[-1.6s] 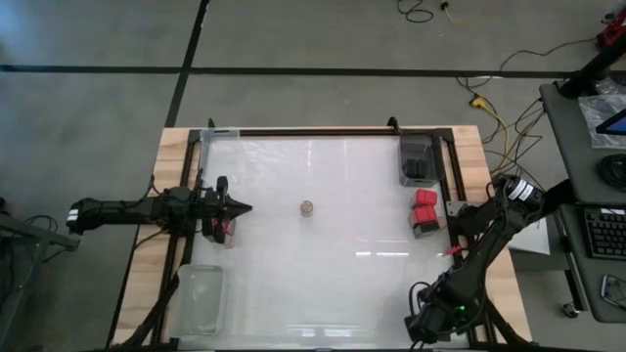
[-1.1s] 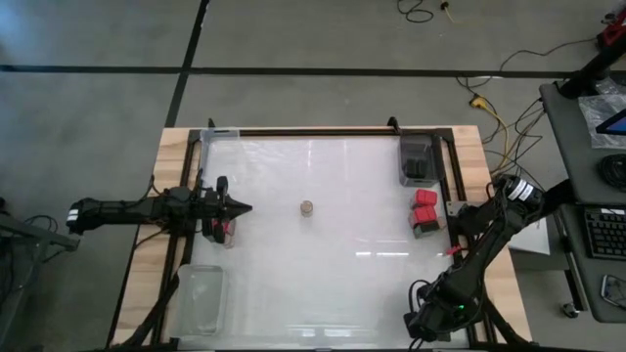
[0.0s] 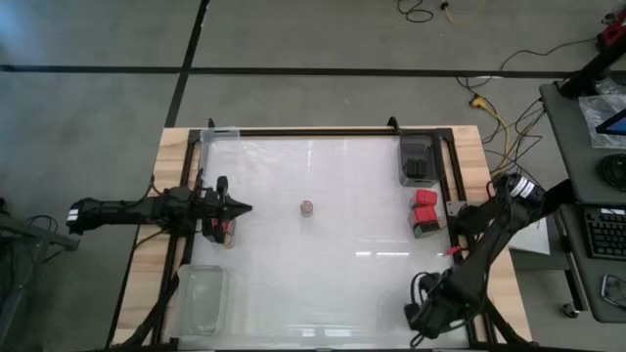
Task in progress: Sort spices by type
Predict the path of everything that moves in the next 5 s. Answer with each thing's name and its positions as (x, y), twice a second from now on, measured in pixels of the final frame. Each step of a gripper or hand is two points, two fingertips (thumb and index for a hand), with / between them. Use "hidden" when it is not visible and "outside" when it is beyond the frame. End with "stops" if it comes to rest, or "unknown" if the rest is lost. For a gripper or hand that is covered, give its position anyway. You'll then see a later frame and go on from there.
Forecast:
robot's right gripper: (439, 323)/(448, 321) (407, 276)/(415, 273) (385, 211)/(393, 207) (419, 155)/(428, 154) (437, 160)/(446, 160) (435, 168)/(443, 168) (433, 170)/(441, 170) (434, 169)/(442, 170) (428, 170)/(436, 170) stops

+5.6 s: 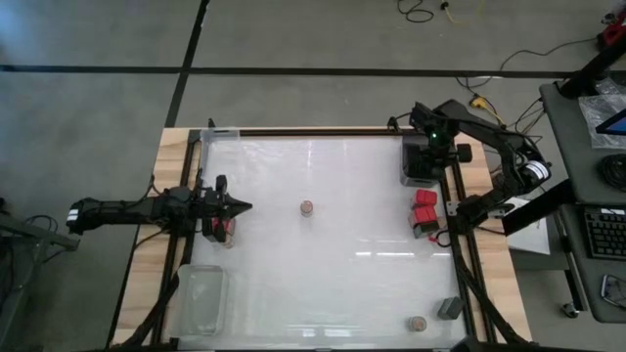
robot's right gripper: (432, 169)/(440, 169) (432, 173)/(441, 173) (431, 172)/(441, 171) (433, 169)/(441, 168) (433, 169)/(441, 168) (430, 171)/(438, 170) (431, 166)/(441, 166) (445, 163)/(449, 163) (444, 167)/(446, 167) stops

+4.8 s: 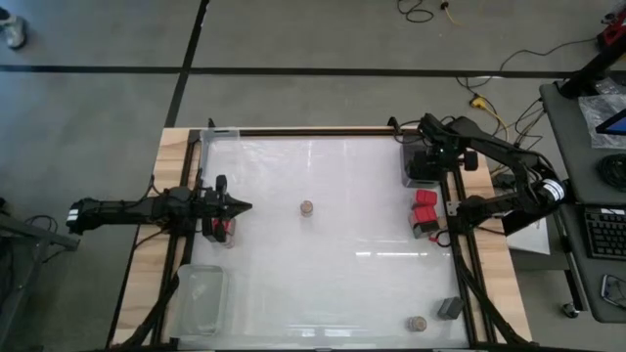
robot's right gripper: (440, 171)/(441, 171) (440, 167)/(442, 167) (440, 167)/(441, 167) (433, 153)/(434, 153) (395, 195)/(399, 194) (408, 284)/(423, 282) (414, 309)/(440, 304) (424, 312)/(453, 313) (433, 309)/(461, 309) (444, 314)/(468, 302) (455, 322)/(475, 303)

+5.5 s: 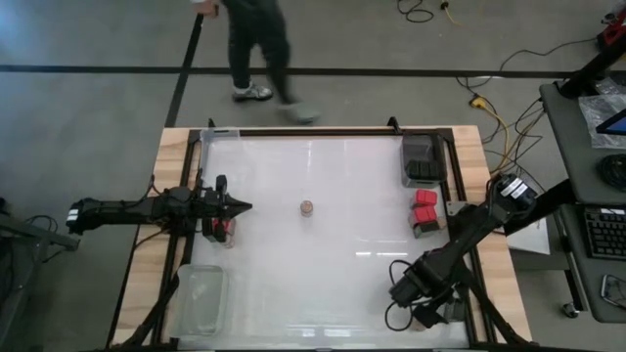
robot's right gripper: (449, 325)/(466, 305) (440, 324)/(457, 304) (438, 311)/(449, 288) (447, 313)/(455, 288) (454, 325)/(458, 298) (458, 322)/(461, 295) (459, 326)/(461, 299) (461, 327)/(463, 300) (459, 326)/(462, 300) (460, 319)/(461, 300) (436, 297)/(436, 278)

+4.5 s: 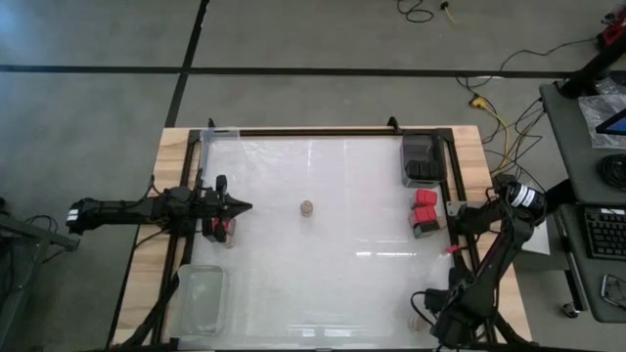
human hand: outside outside outside outside outside (457, 348)/(463, 334) (454, 347)/(459, 328) (451, 345)/(453, 324) (449, 344)/(451, 323) (449, 344)/(451, 323) outside
robot's right gripper: (460, 319)/(461, 300) (436, 297)/(436, 278) (398, 244)/(396, 226) (398, 174)/(400, 157) (407, 145)/(409, 129) (414, 147)/(414, 133) (414, 151)/(415, 137) (413, 154)/(414, 140) (412, 155)/(412, 141) (411, 156)/(411, 139) (412, 154)/(413, 135)

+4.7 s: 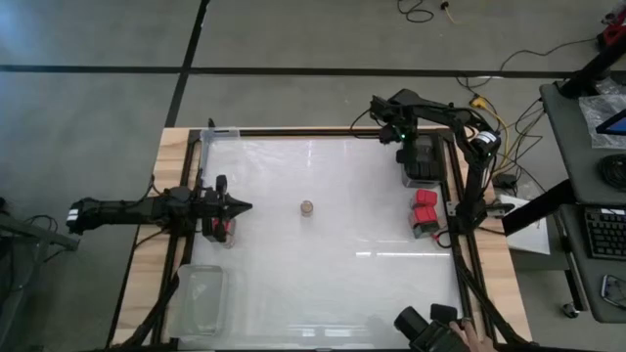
black rectangular spice tin: (426, 229) (426, 229) (426, 229) (426, 229) (426, 229) (426, 229) (426, 229) (423, 230) (418, 231) (414, 232) (404, 217)
robot's right gripper: (411, 156)/(412, 138) (410, 152)/(412, 133) (385, 174)/(391, 158) (387, 222)/(396, 204) (410, 240)/(429, 227) (422, 236)/(445, 231) (417, 237)/(440, 230) (416, 231)/(440, 224) (411, 233)/(435, 227) (403, 235)/(423, 230) (385, 230)/(400, 227)

